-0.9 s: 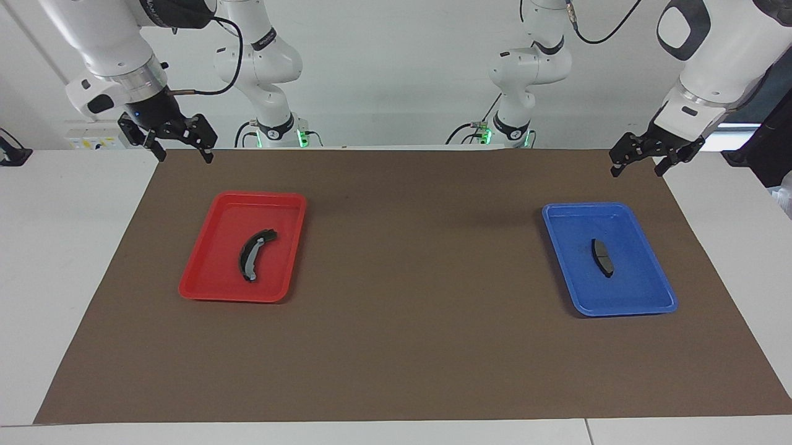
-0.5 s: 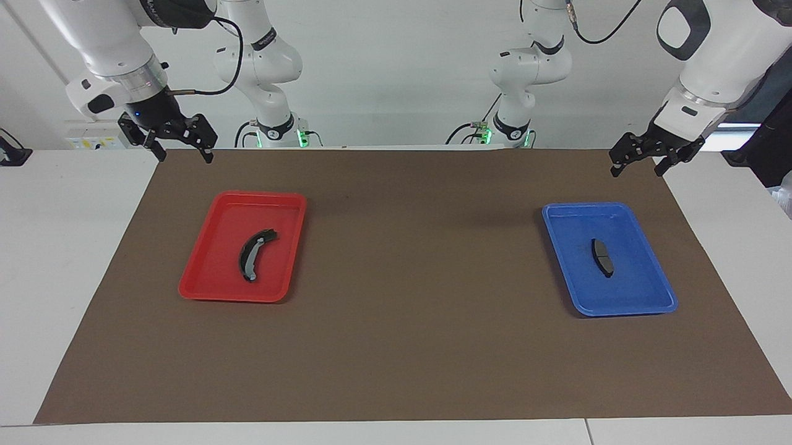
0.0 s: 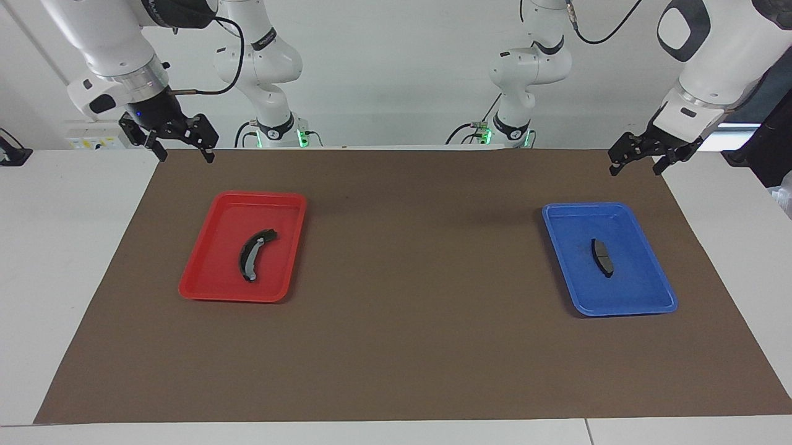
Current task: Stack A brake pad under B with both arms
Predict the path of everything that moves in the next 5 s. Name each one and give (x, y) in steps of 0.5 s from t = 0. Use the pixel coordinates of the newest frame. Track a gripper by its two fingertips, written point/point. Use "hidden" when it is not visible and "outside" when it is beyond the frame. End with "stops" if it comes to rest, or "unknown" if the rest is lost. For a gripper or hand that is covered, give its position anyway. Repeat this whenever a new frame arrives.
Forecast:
small dark brake pad: (603, 257) (603, 257) (603, 257) (603, 257) (603, 257) (608, 252) (549, 252) (474, 255) (432, 257) (424, 257) (424, 257)
curved black and grey brake shoe: (255, 255) (255, 255) (255, 255) (255, 255) (255, 255) (254, 255) (249, 255) (244, 255) (241, 257) (247, 257) (295, 255)
robot's left gripper: (616, 172)/(657, 170) (619, 204)/(656, 201) (600, 246)/(632, 242) (597, 259)/(626, 255) (596, 257)/(609, 256) (604, 252)/(617, 250) (553, 249)/(568, 248) (459, 254)/(473, 253) (419, 256)/(433, 256) (419, 260)/(452, 258) (491, 258)/(523, 248)
robot's right gripper: (165, 158)/(209, 160) (174, 182)/(217, 183) (217, 232)/(254, 234) (232, 241)/(265, 245) (238, 248)/(268, 251) (244, 250)/(263, 252) (245, 250)/(259, 252) (234, 250)/(249, 251) (233, 251)/(249, 253) (234, 251)/(249, 253) (295, 246)/(310, 247)

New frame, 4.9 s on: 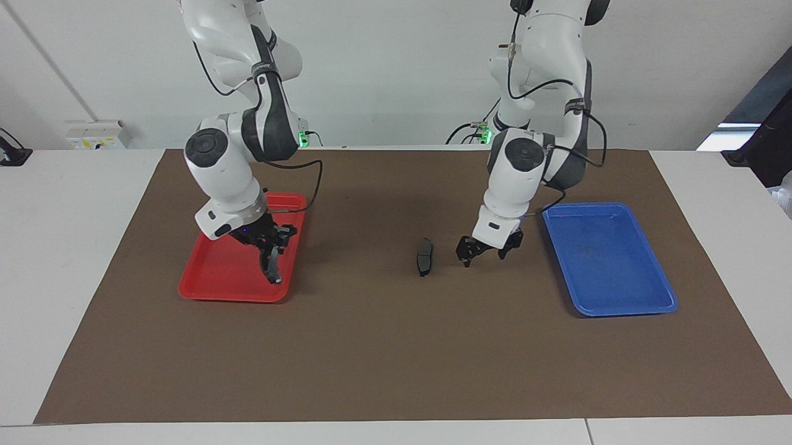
curved black and grey brake shoe: (273, 256) (349, 254) (422, 252) stops
robot's left gripper: (469, 264)/(501, 256) (552, 238)/(587, 230) (617, 199)/(655, 194) (617, 190)/(656, 186) (607, 191)/(646, 187) (607, 192)/(645, 188) (607, 195)/(647, 191) (612, 195)/(650, 191) stops
robot's right gripper: (267, 251)/(283, 252) (373, 241)/(388, 242) (409, 248)/(424, 248) (407, 247)/(421, 248) (407, 248)/(421, 248) (409, 250)/(423, 250) (404, 247)/(433, 247) (345, 228)/(384, 232) (227, 192)/(270, 195) (149, 151)/(192, 154) (151, 157)/(194, 160)

